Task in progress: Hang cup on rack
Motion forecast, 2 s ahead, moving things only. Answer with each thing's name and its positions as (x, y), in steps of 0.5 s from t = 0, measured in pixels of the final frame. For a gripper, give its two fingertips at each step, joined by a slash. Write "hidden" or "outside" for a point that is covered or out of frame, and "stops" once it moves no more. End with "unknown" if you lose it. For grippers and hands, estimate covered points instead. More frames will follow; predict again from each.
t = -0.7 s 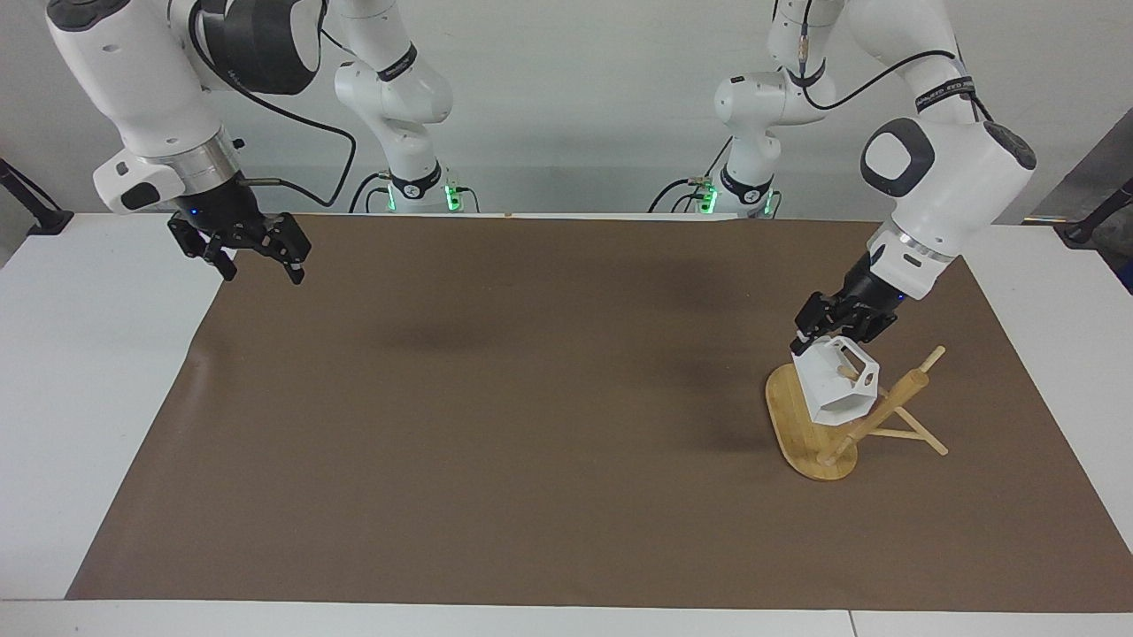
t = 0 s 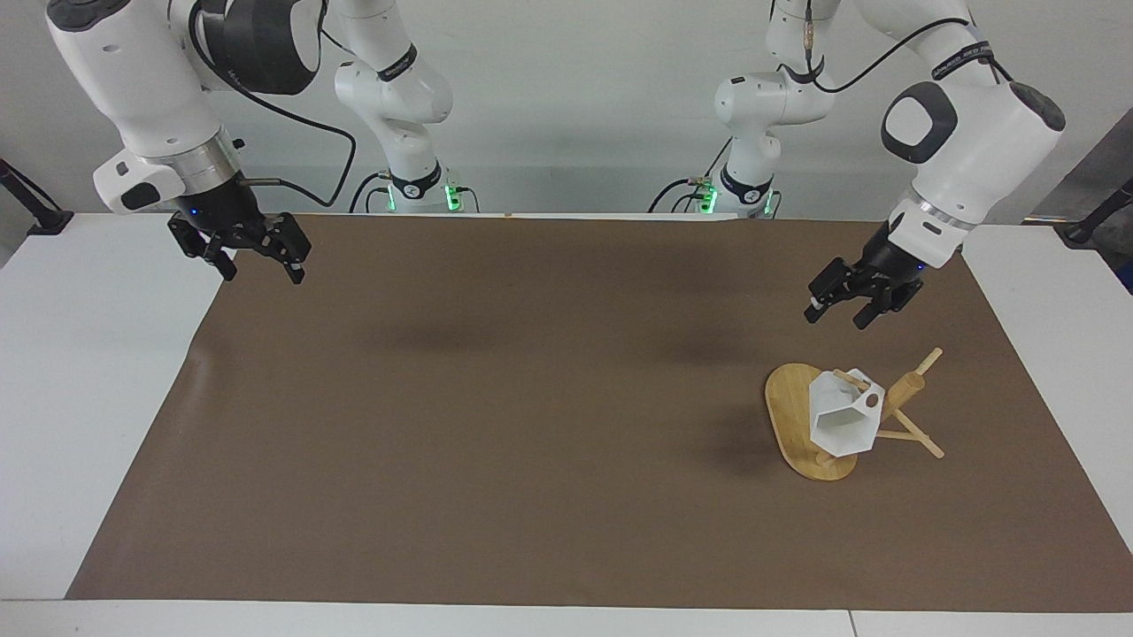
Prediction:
robot's left gripper: (813, 319)/(860, 324) (844, 274)/(902, 281) (875, 238)/(940, 246) (873, 239)/(937, 248) (862, 233)/(927, 242)

